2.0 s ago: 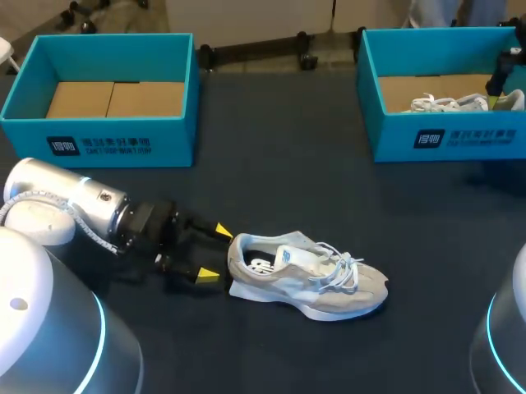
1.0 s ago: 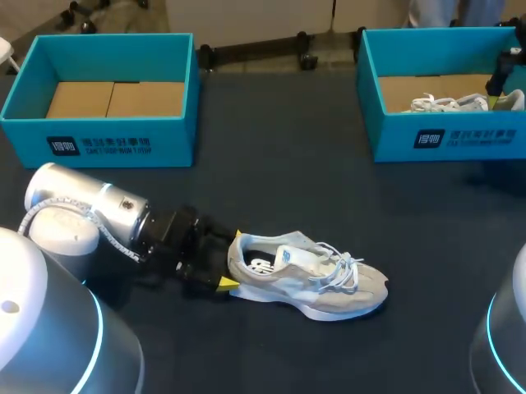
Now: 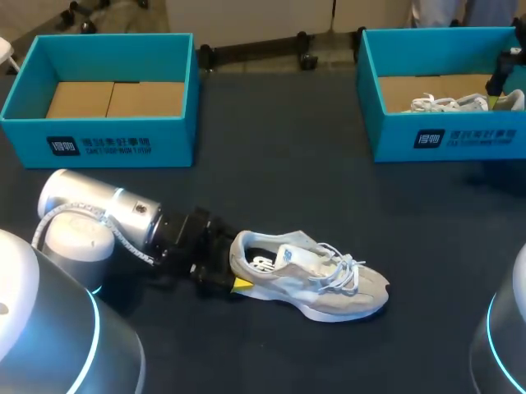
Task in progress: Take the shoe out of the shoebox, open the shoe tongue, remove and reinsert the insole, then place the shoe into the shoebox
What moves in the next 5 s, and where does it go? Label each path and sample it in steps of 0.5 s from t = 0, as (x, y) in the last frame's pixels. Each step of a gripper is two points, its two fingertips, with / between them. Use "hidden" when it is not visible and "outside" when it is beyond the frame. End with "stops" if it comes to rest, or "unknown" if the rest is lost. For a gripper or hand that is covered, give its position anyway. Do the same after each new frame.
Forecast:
beige and white sneaker: (307, 277) (308, 277) (308, 277) (305, 270) stops
black insole with white logo: (304, 281) (305, 281) (305, 280) (303, 273) stops
robot's right gripper: (491, 109)/outside (491, 109)/outside (491, 109)/outside (491, 109)/outside (491, 109)/outside (491, 109)/outside (487, 106)/outside (439, 127)/(486, 132) (442, 130)/(491, 135) (402, 140)/(450, 145) (378, 156)/(425, 164)

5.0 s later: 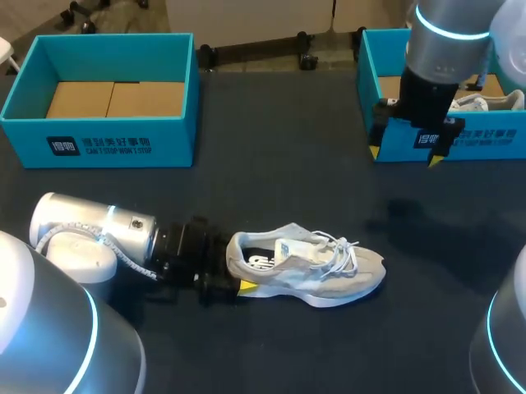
robot's right gripper: (378, 156)/(425, 164) (370, 174)/(418, 180) (336, 214)/(385, 218) (328, 219)/(377, 221) (296, 231)/(346, 232) (281, 242)/(329, 241) (271, 249)/(317, 246) (263, 257)/(308, 250) (279, 261)/(321, 248) (290, 260)/(331, 245) (299, 254)/(342, 242)

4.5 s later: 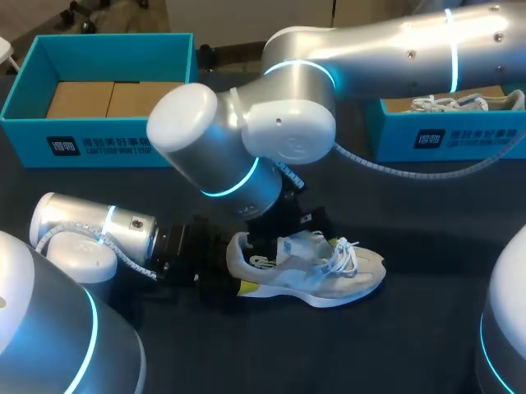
robot's right gripper: (290, 260)/(331, 245) (298, 254)/(341, 241) (310, 248)/(330, 244) (309, 245)/(322, 244) (329, 239)/(331, 239) (366, 246)/(367, 246) (377, 253)/(384, 254) (374, 239)/(393, 245) (367, 217)/(389, 219) (350, 210)/(352, 209) (330, 222)/(330, 222)

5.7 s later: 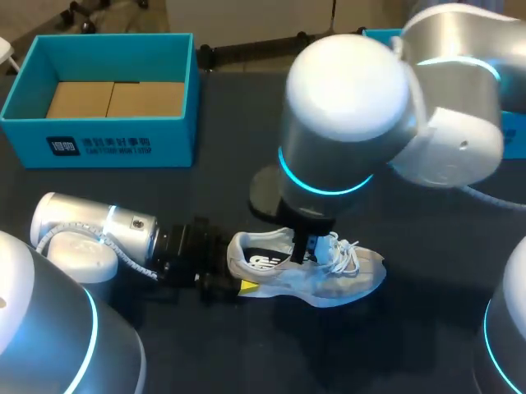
robot's right gripper: (303, 240)/(303, 240) (278, 242)/(278, 242) (267, 250)/(267, 250) (274, 255)/(274, 255) (287, 265)/(287, 265) (299, 263)/(299, 257) (305, 266)/(307, 254) (306, 278)/(308, 268) (307, 282)/(308, 281) (306, 275)/(306, 273) (310, 269)/(310, 267)

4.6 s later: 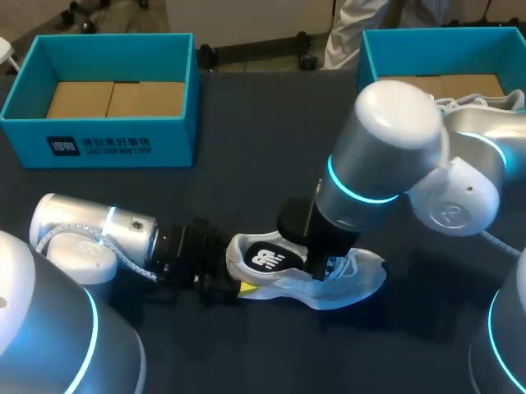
robot's right gripper: (308, 273)/(308, 271) (310, 267)/(310, 265) (311, 264)/(312, 262) (303, 270)/(305, 250) (297, 264)/(299, 244) (278, 259)/(279, 241) (275, 255)/(275, 238) (275, 254)/(274, 239) (271, 252)/(271, 249) (277, 231)/(276, 225) (276, 236)/(271, 223)

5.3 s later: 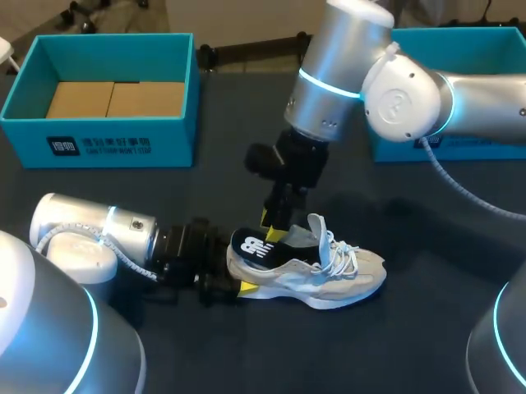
black insole with white logo: (298, 263) (298, 263) (298, 263) (294, 262) (285, 259) (284, 258) (284, 258) (284, 258) (284, 258) (282, 258) (271, 242)
robot's right gripper: (271, 241)/(267, 229) (275, 247)/(271, 239) (278, 251)/(273, 244) (270, 249)/(270, 249) (261, 244)/(258, 242) (269, 243)/(263, 236) (273, 250)/(267, 243) (271, 256)/(267, 251) (271, 258)/(266, 254) (264, 256)/(263, 255) (253, 237)/(252, 236)

